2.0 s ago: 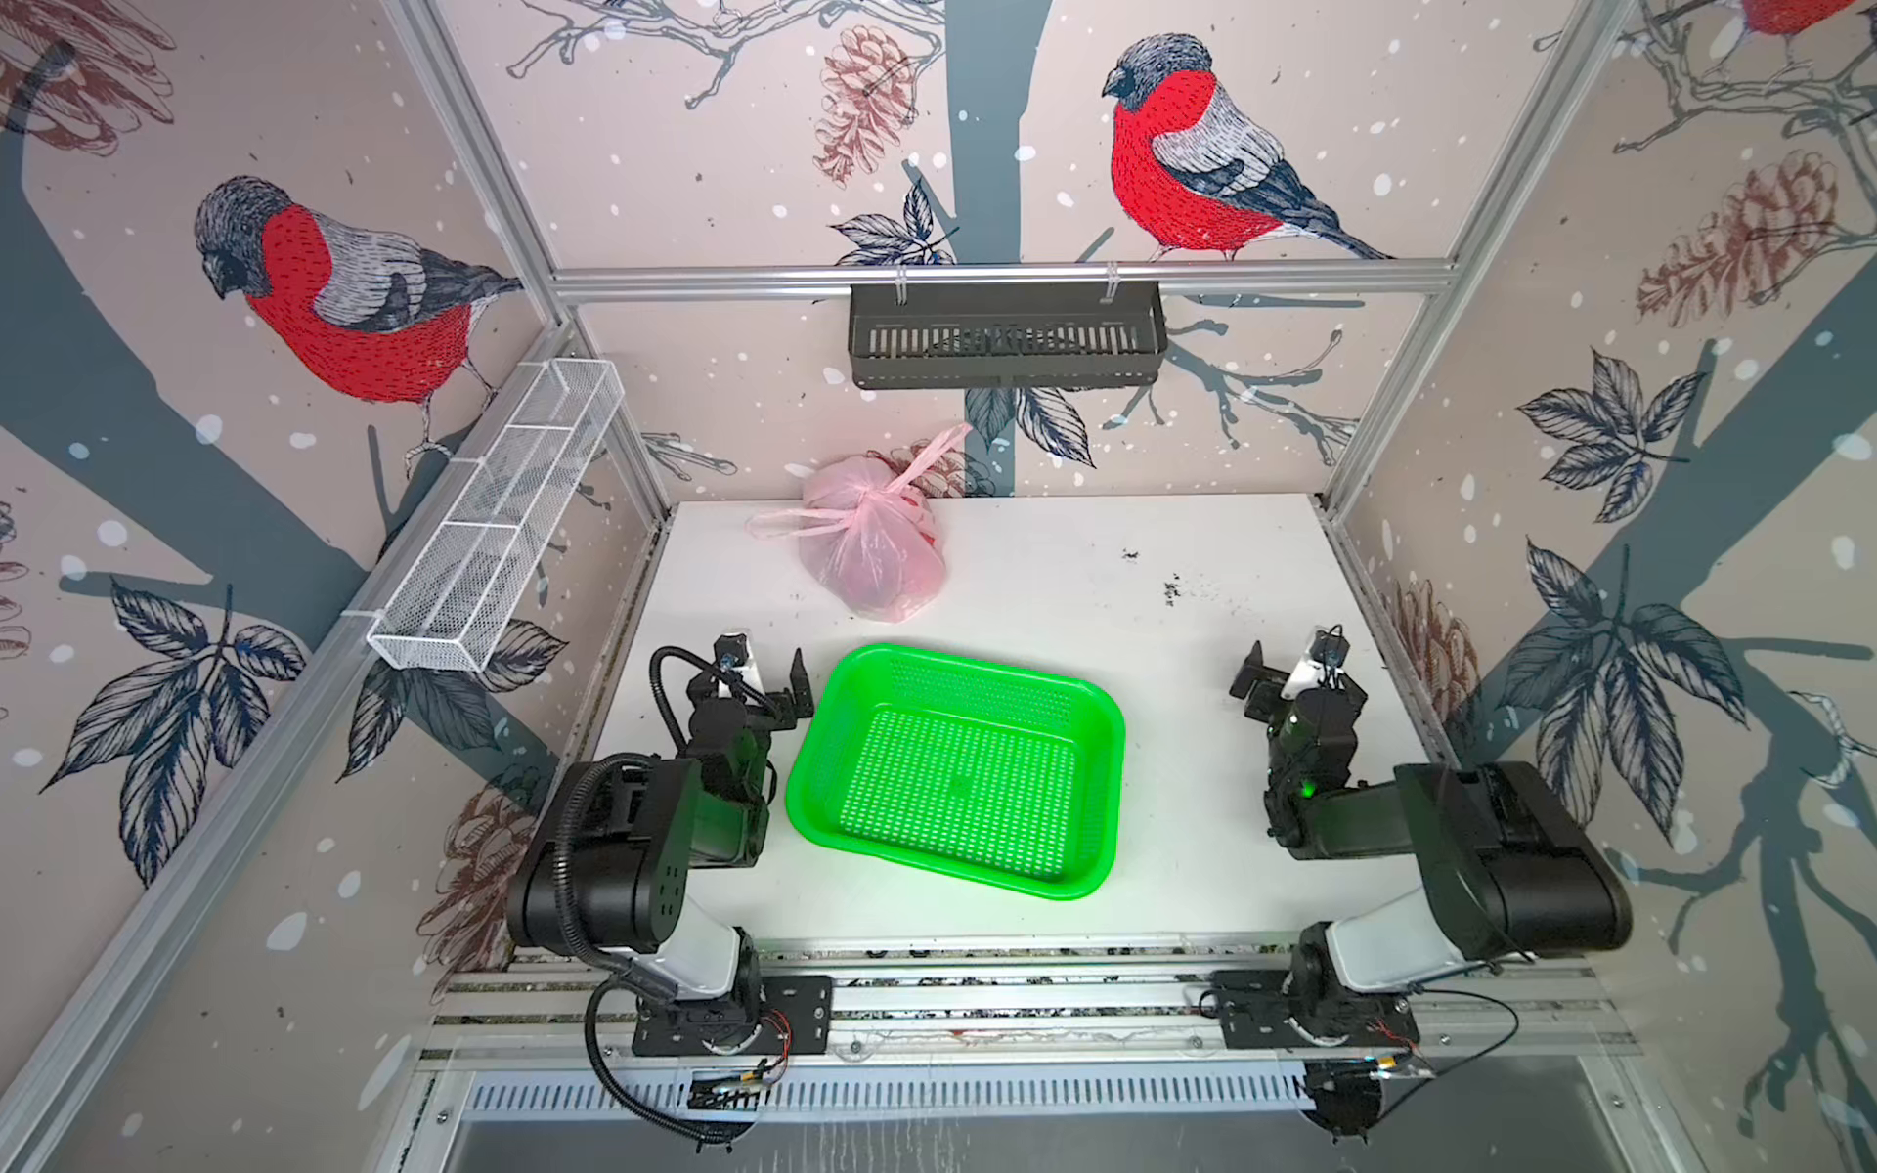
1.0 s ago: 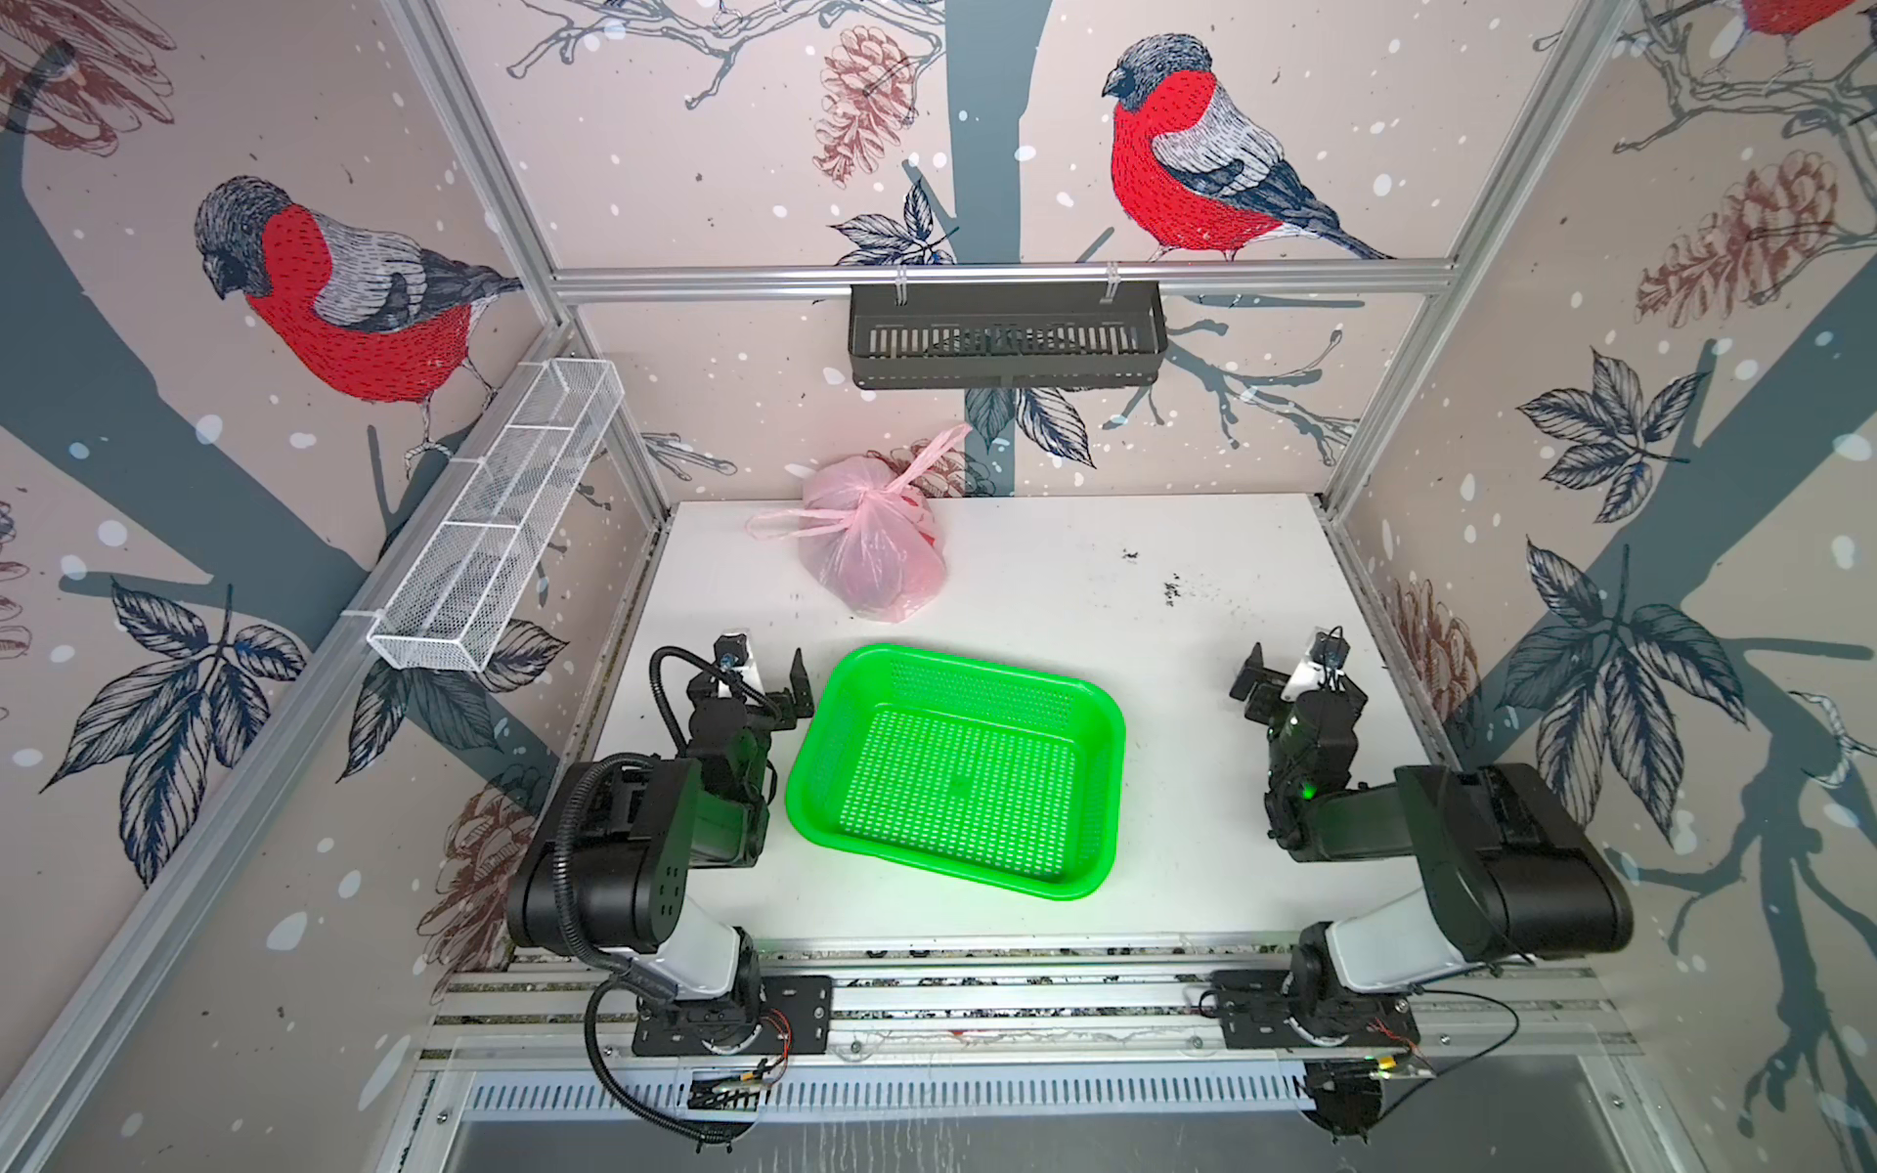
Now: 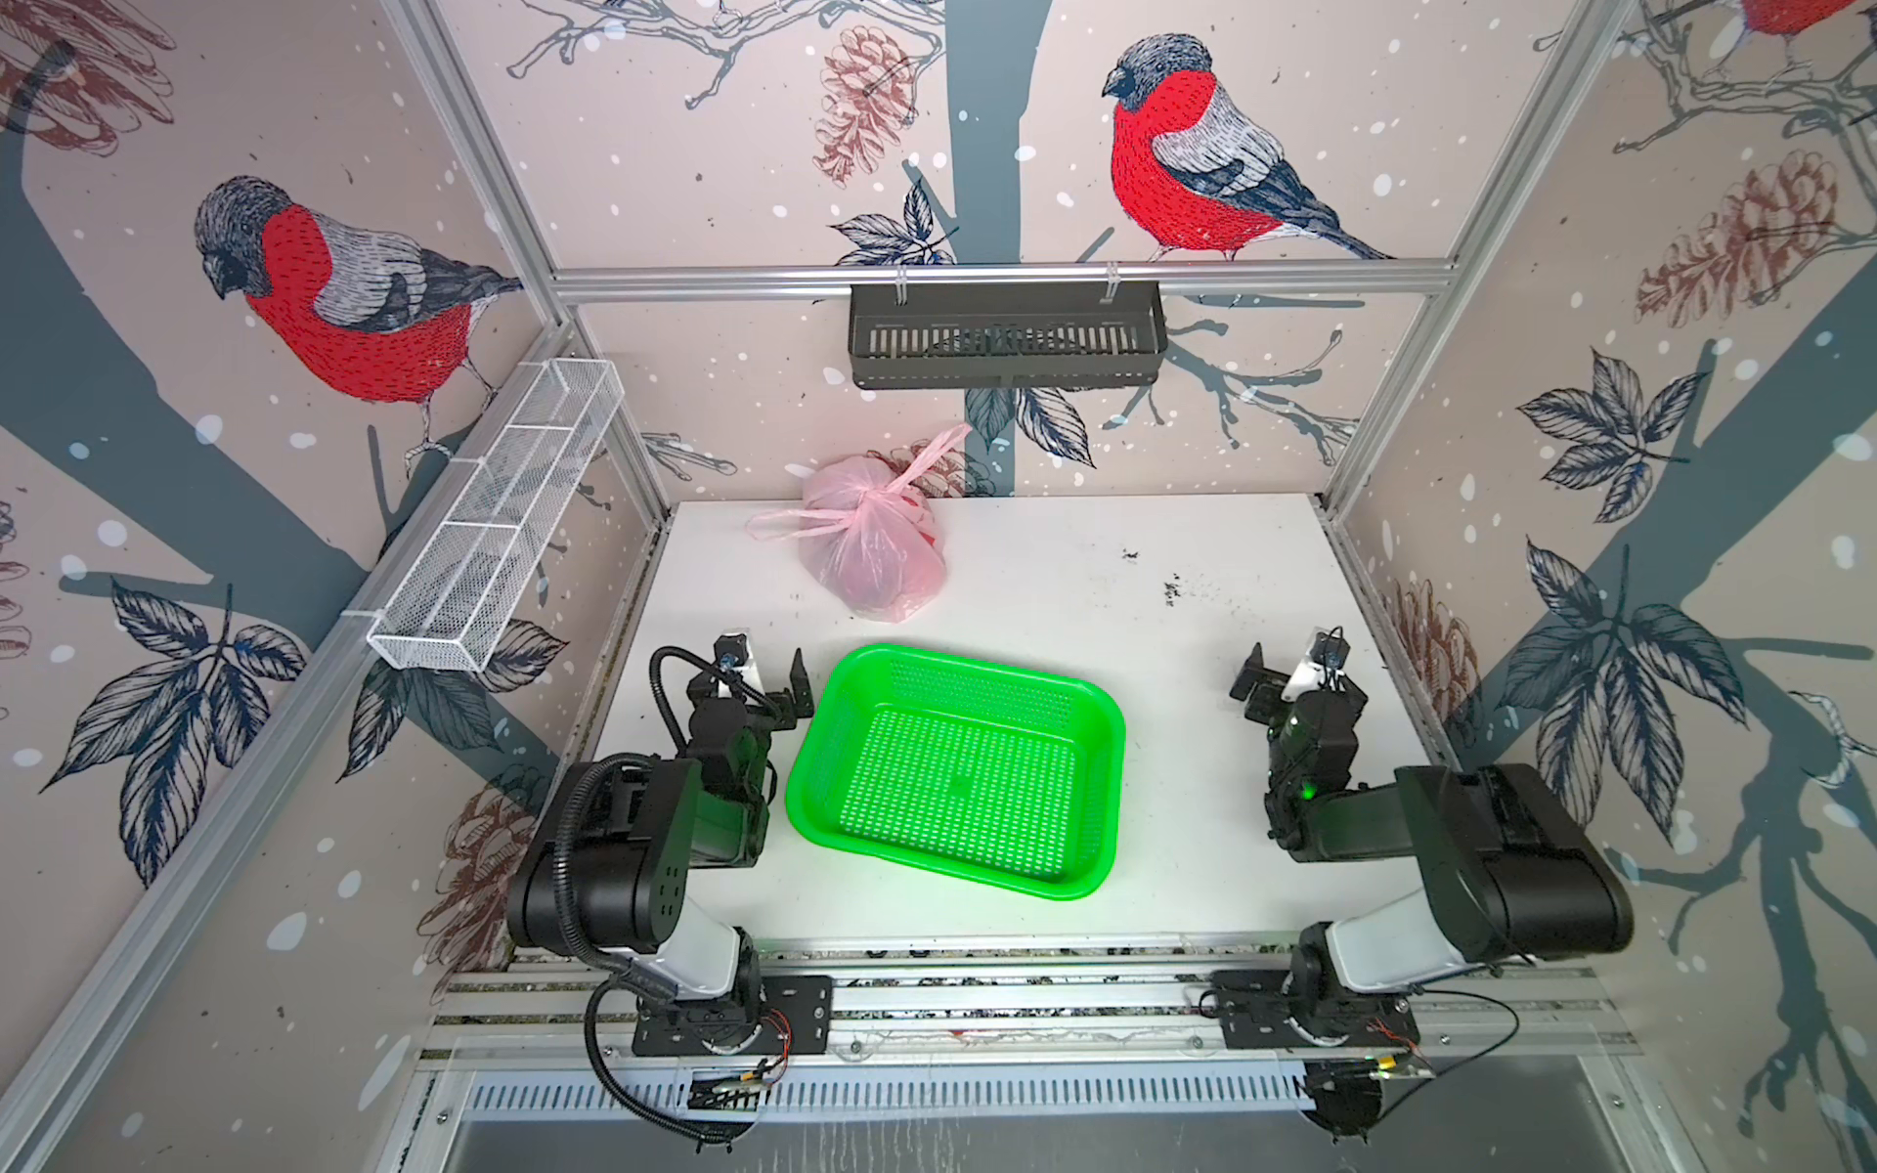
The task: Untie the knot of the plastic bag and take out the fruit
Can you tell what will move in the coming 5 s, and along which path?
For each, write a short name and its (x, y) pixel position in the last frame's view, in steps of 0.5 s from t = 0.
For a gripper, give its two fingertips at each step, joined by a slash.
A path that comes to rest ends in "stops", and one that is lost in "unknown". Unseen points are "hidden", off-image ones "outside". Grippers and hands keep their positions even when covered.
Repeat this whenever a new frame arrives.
green plastic basket: (956, 768) (956, 768) (956, 768) (958, 768) (968, 768) (1011, 755) (1083, 747) (1101, 713) (1072, 714) stops
robot's left gripper: (728, 656)/(799, 652) (675, 630)/(748, 604) (710, 637)/(779, 610) (787, 703)/(846, 683) (825, 720)/(861, 712) (873, 732)/(885, 730) (937, 730)/(944, 728) (974, 730)/(980, 727) (947, 755)/(953, 750) (954, 778)/(989, 746) (913, 768)/(976, 734)
robot's right gripper: (1258, 649)/(1332, 671) (1294, 591)/(1367, 625) (1234, 602)/(1305, 630) (1214, 629)/(1288, 652) (1207, 639)/(1279, 662) (1201, 636)/(1272, 658) (1230, 625)/(1302, 652) (1238, 630)/(1311, 660) (1226, 631)/(1296, 659) (1195, 650)/(1263, 670) (1172, 721)/(1231, 748)

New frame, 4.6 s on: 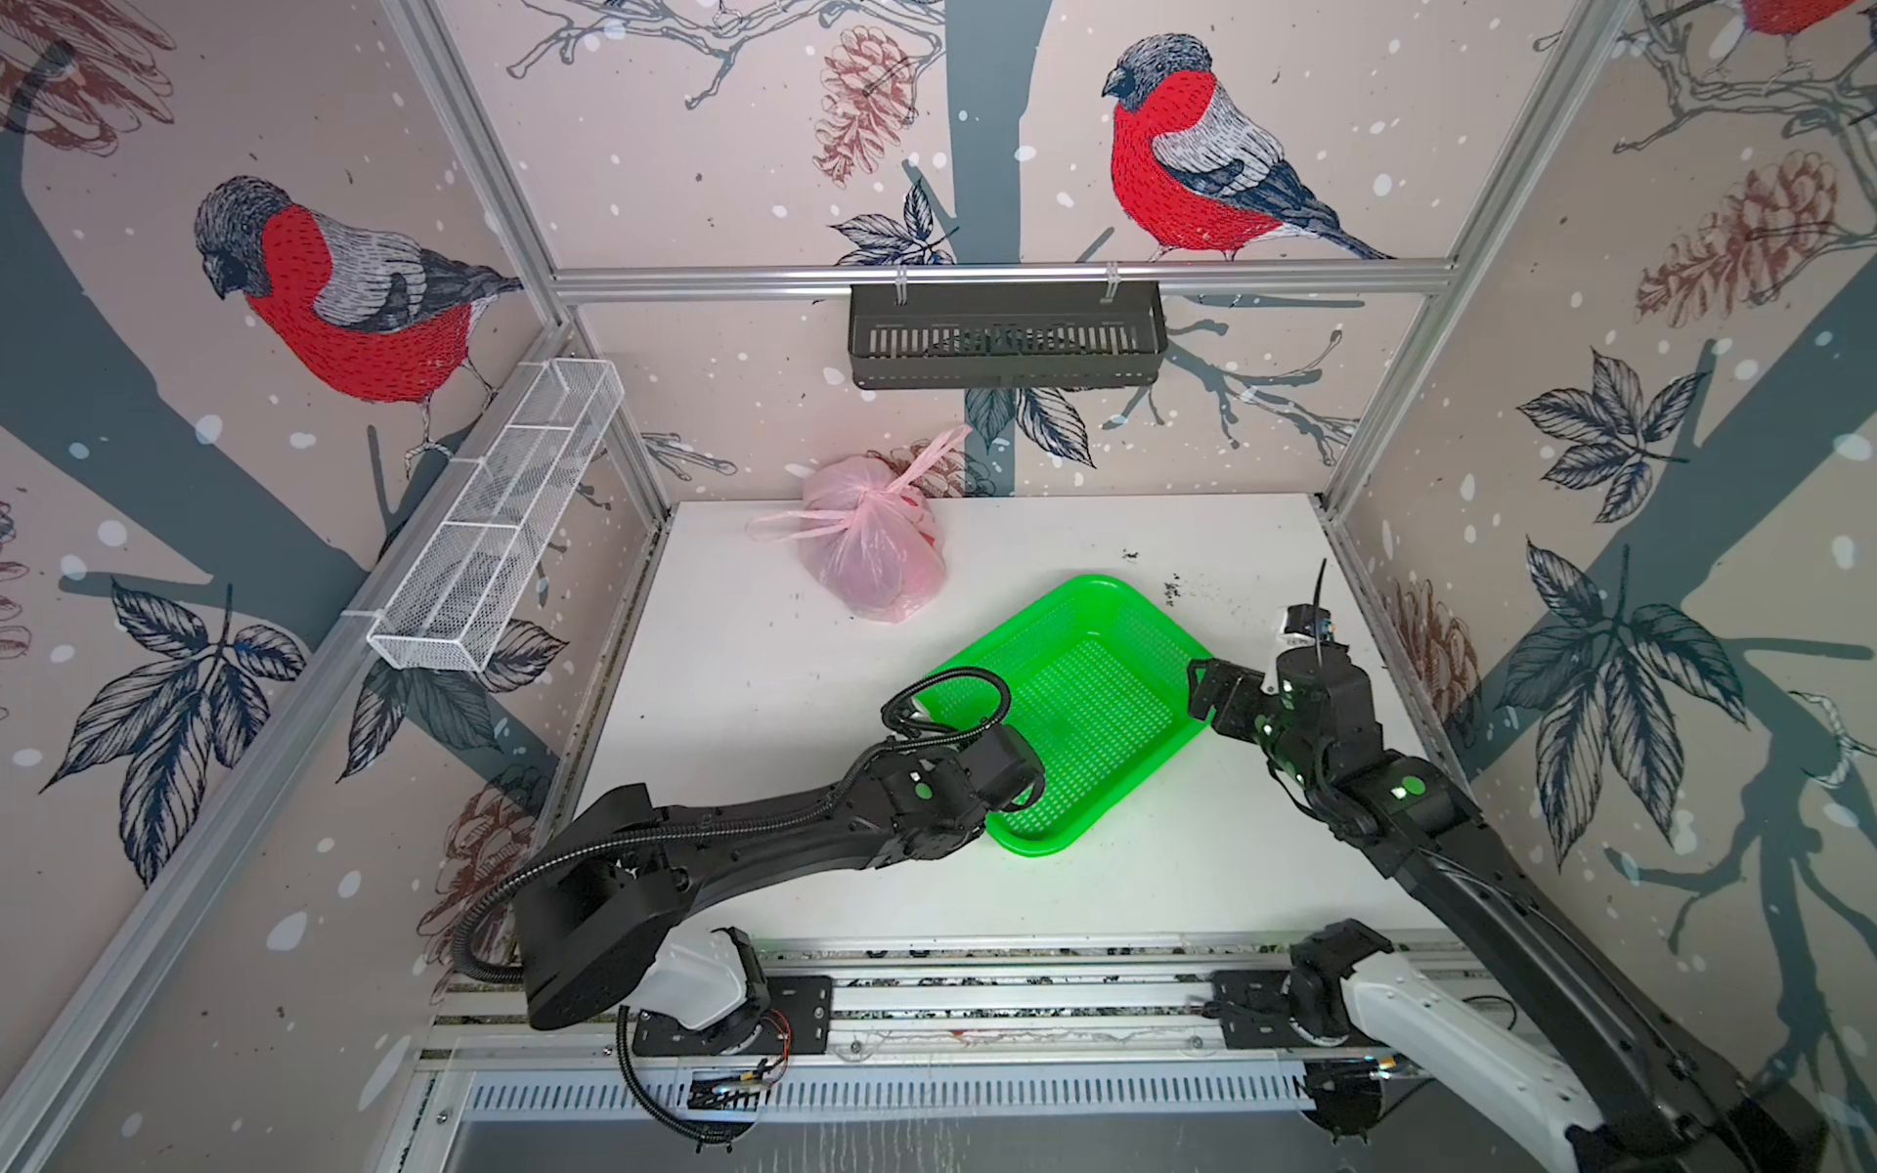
robot's left gripper: (948, 780)/(995, 742) (897, 753)/(967, 722) (833, 699)/(909, 679) (831, 688)/(905, 672) (833, 691)/(907, 675) (827, 689)/(900, 674) (828, 685)/(900, 672) (832, 680)/(905, 667) (831, 675)/(903, 663) (820, 576)/(888, 562) (825, 535)/(884, 513)
robot's right gripper: (1193, 665)/(1260, 686) (1159, 730)/(1216, 760) (1126, 733)/(1176, 764) (1123, 739)/(1161, 762) (1148, 738)/(1167, 749) (1165, 721)/(1175, 724) (1161, 694)/(1171, 694) (1155, 694)/(1165, 694) (1152, 699)/(1183, 703) (1154, 649)/(1202, 657) (1199, 627)/(1249, 641)

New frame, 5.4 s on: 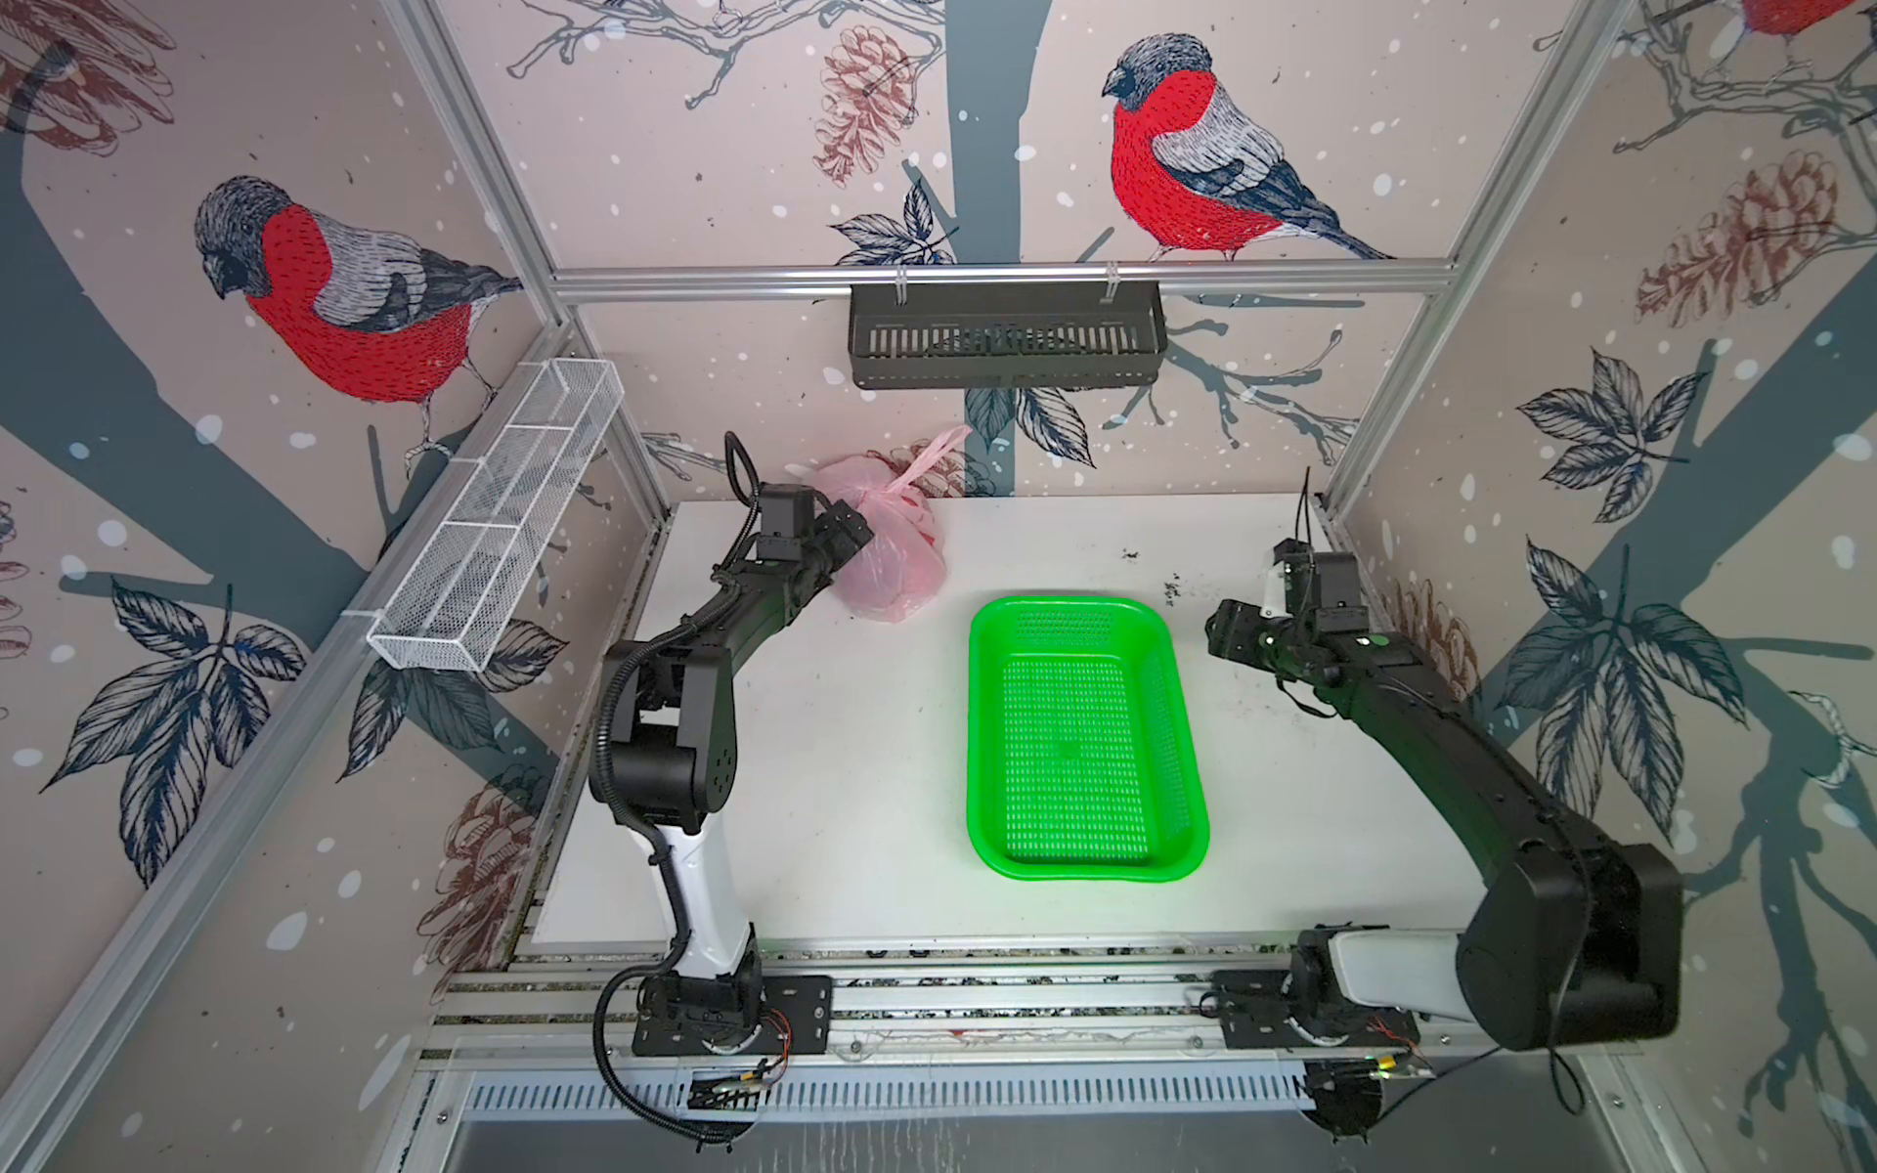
pink plastic bag: (874, 534) (874, 534) (874, 537) (856, 606) (838, 685) (836, 725) (836, 731) stops
robot's left gripper: (821, 557)/(862, 517) (828, 519)/(855, 488) (837, 523)/(838, 522) (804, 597)/(805, 597) (786, 687)/(786, 686) (778, 731)/(798, 709) (725, 677)/(776, 648) (733, 643)/(784, 621) (760, 658)/(812, 639) (782, 693)/(818, 679) (796, 678)/(797, 678)
robot's right gripper: (1208, 626)/(1257, 640) (1213, 630)/(1260, 644) (1214, 633)/(1252, 644) (1189, 639)/(1222, 647) (1095, 631)/(1129, 630) (1012, 655)/(1047, 645) (908, 689)/(942, 672) (839, 708)/(870, 689) (832, 719)/(862, 701) (832, 729)/(859, 713) (845, 740)/(852, 735)

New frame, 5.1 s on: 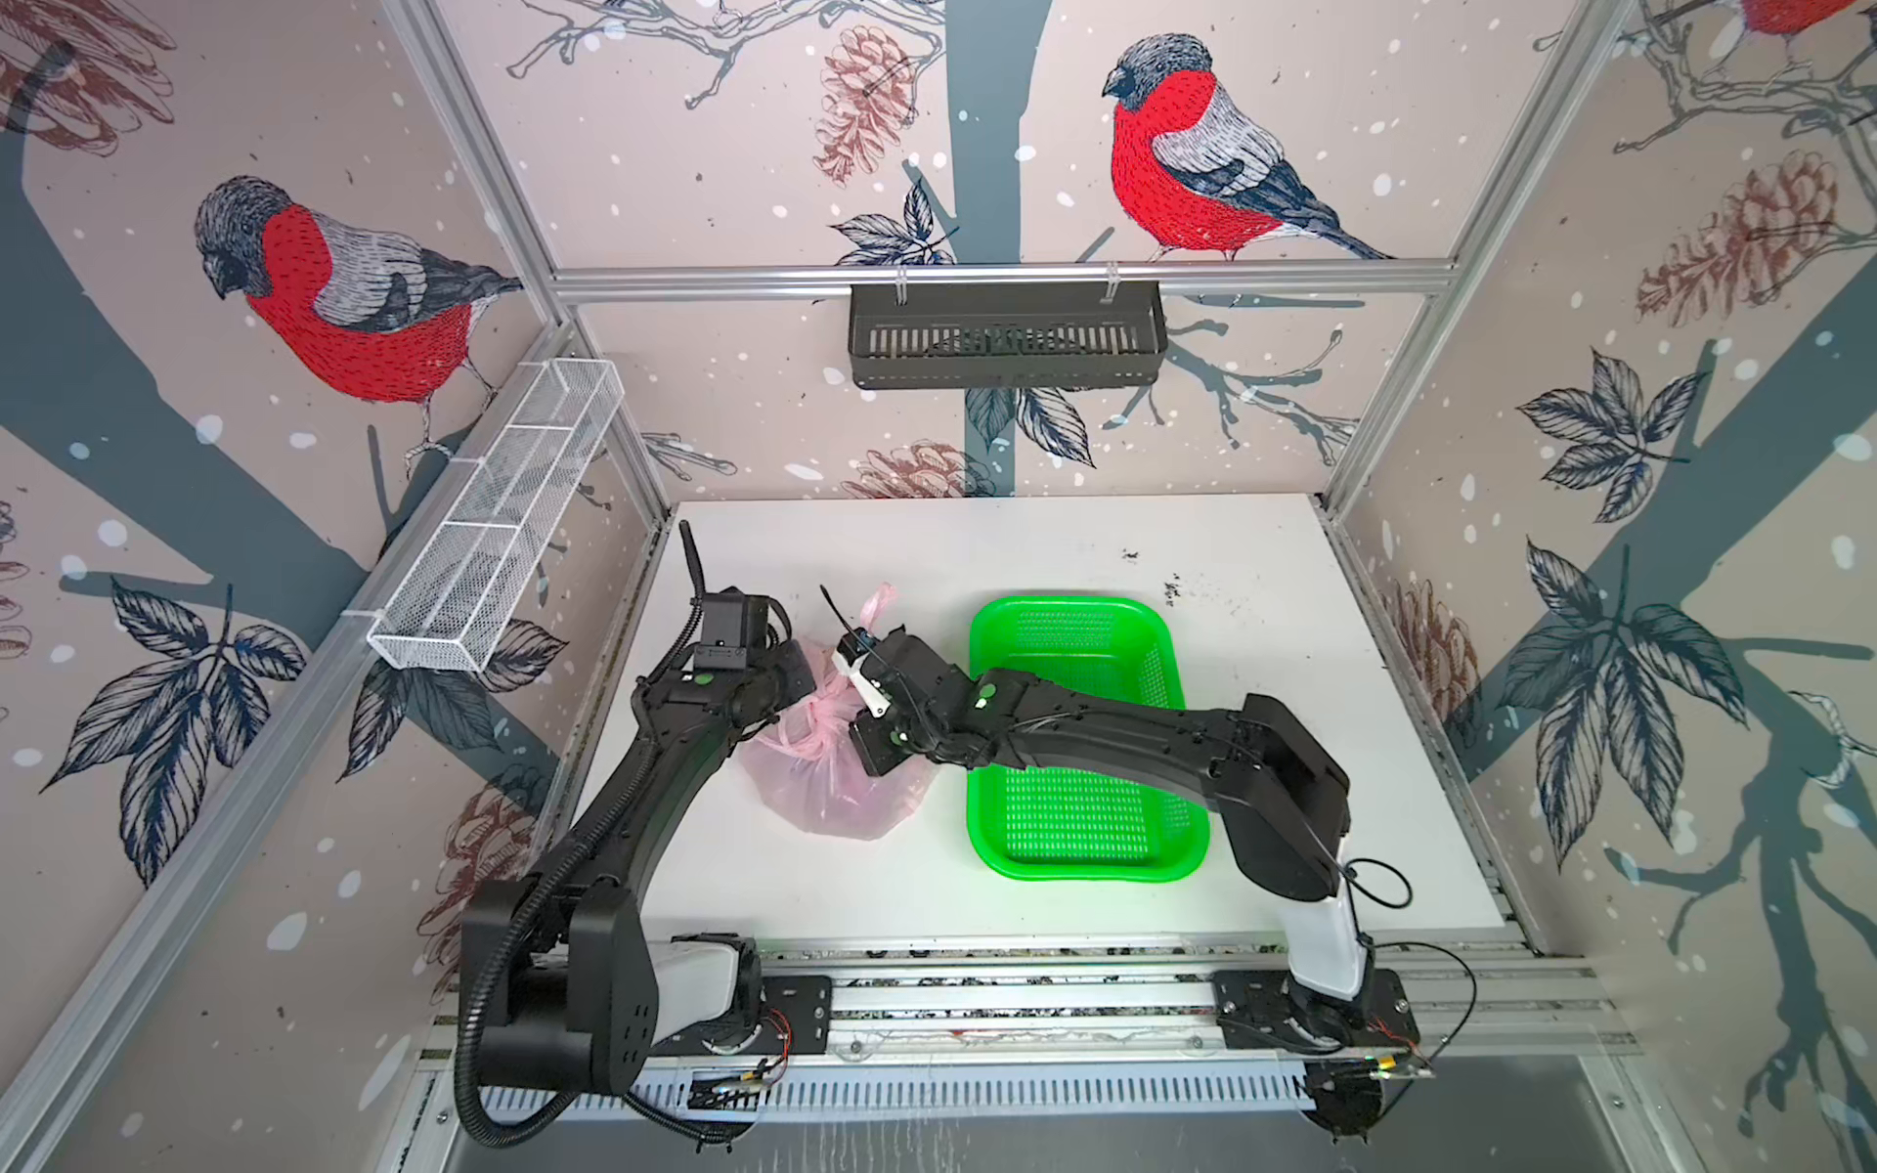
robot's left gripper: (790, 675)/(791, 674) (767, 659)/(768, 658) (741, 677)/(801, 639) (732, 675)/(795, 641) (771, 672)/(818, 649) (781, 651)/(782, 651) (749, 651)/(753, 648) (735, 651)/(764, 630) (731, 663)/(769, 638) (735, 657)/(798, 632) (737, 667)/(806, 647)
robot's right gripper: (851, 737)/(854, 735) (899, 730)/(900, 729) (888, 730)/(904, 723) (870, 720)/(899, 702) (840, 712)/(862, 697) (886, 704)/(888, 703) (927, 719)/(936, 715) (871, 723)/(914, 696) (855, 691)/(890, 666) (866, 675)/(882, 664) (862, 672)/(877, 663)

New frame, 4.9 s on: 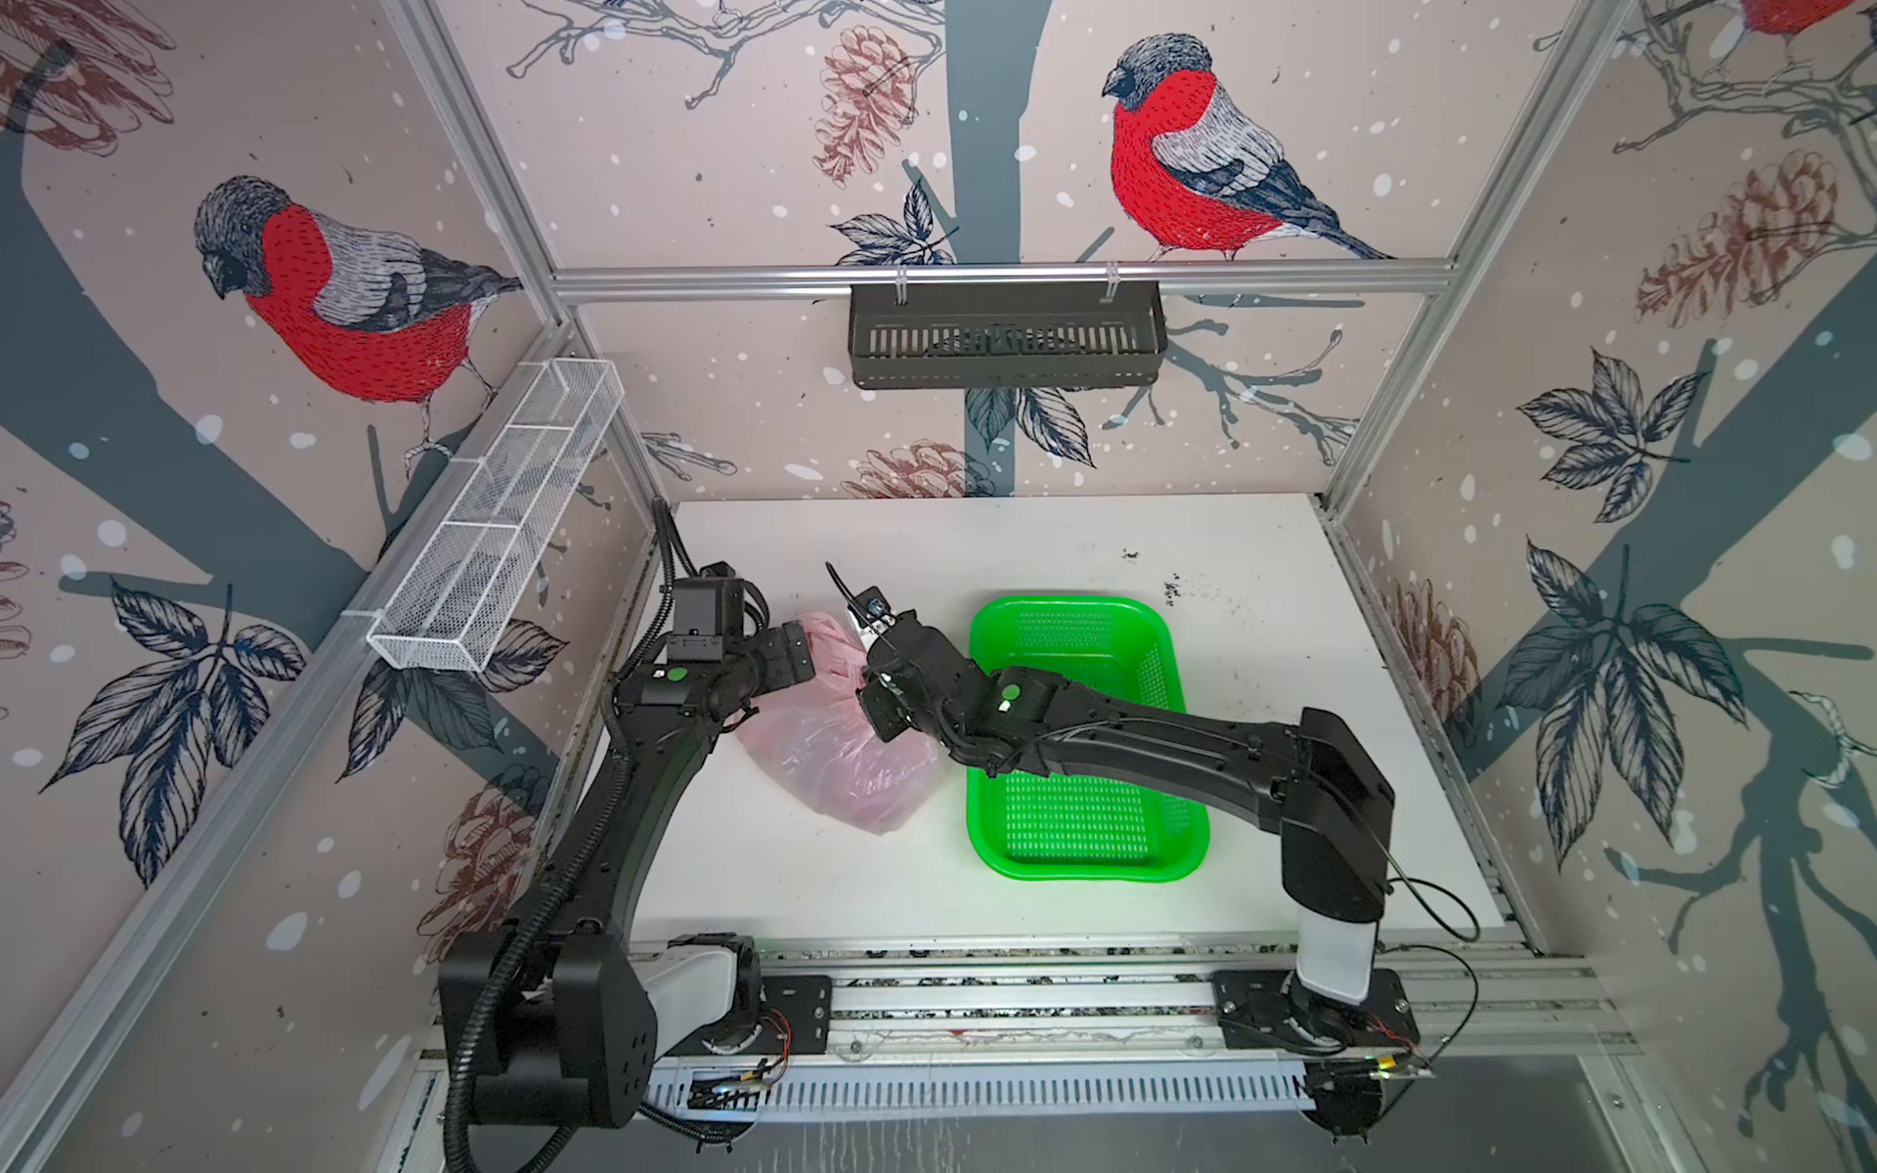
pink plastic bag: (836, 730) (836, 730) (836, 721) (830, 716) (830, 718) (833, 717) (837, 708) (845, 696) (845, 685) (845, 663) (845, 657)
robot's left gripper: (735, 665)/(802, 645) (741, 650)/(809, 627) (727, 624)/(790, 590) (713, 569)/(775, 533) (724, 587)/(789, 557) (716, 601)/(785, 572) (745, 575)/(812, 555) (761, 589)/(826, 575) (729, 580)/(801, 565) (717, 586)/(788, 564) (729, 621)/(798, 600)
robot's right gripper: (863, 673)/(878, 663) (862, 688)/(876, 678) (887, 698)/(896, 692) (906, 714)/(910, 711) (901, 719)/(923, 704) (873, 700)/(910, 675) (884, 667)/(891, 663) (903, 650)/(908, 647) (893, 614)/(897, 612) (882, 567)/(905, 557) (919, 593)/(953, 578)

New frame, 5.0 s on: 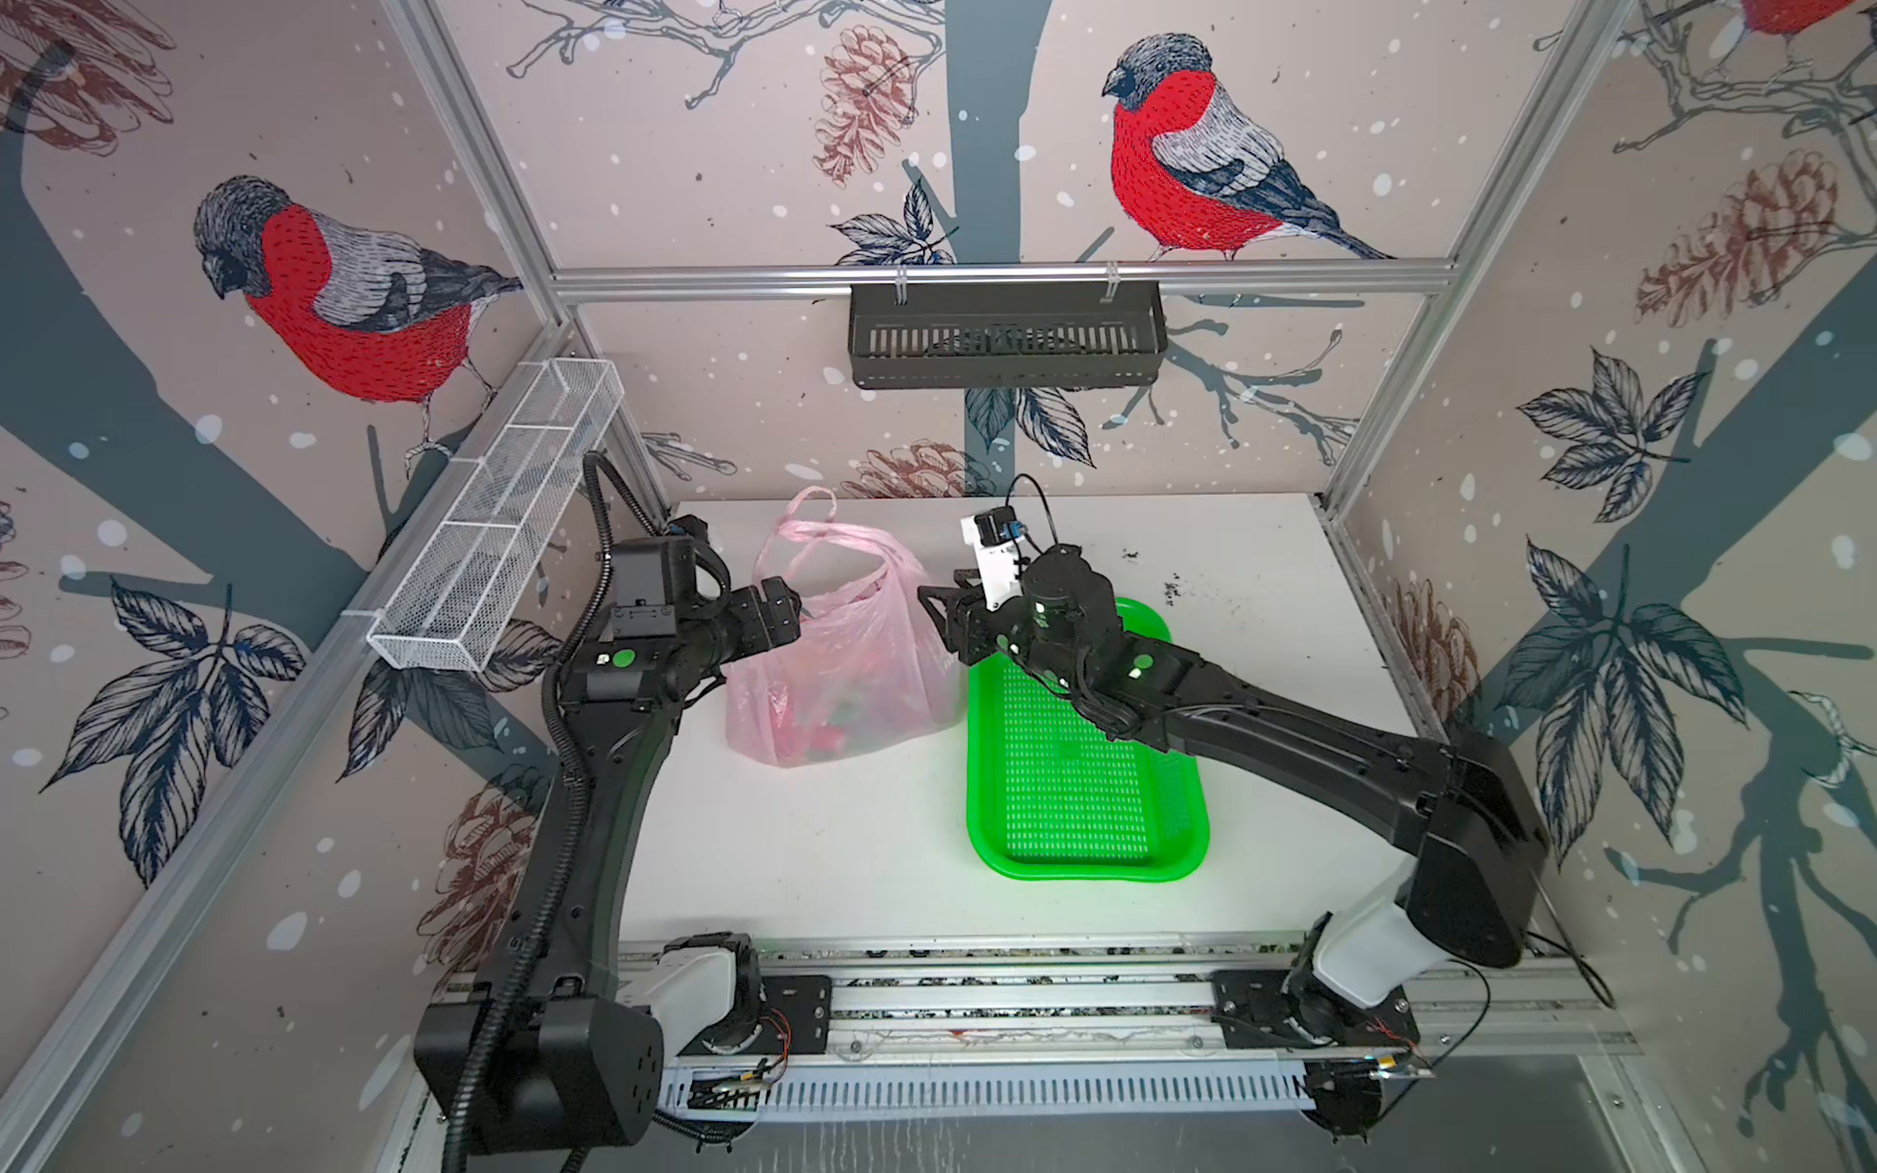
robot's left gripper: (729, 621)/(798, 600) (751, 582)/(815, 571) (772, 556)/(829, 550) (796, 540)/(797, 540) (799, 619)/(800, 618) (801, 632)/(802, 631) (799, 645)/(799, 645) (791, 648)/(792, 648) (787, 653)/(787, 653) (791, 666)/(792, 666) (791, 673)/(794, 672)
robot's right gripper: (919, 593)/(953, 578) (938, 602)/(971, 590) (923, 616)/(957, 603) (914, 620)/(946, 607) (878, 612)/(914, 597) (860, 608)/(899, 594) (877, 599)/(886, 597) (866, 636)/(916, 624) (861, 608)/(909, 606) (852, 598)/(897, 599) (878, 614)/(885, 614)

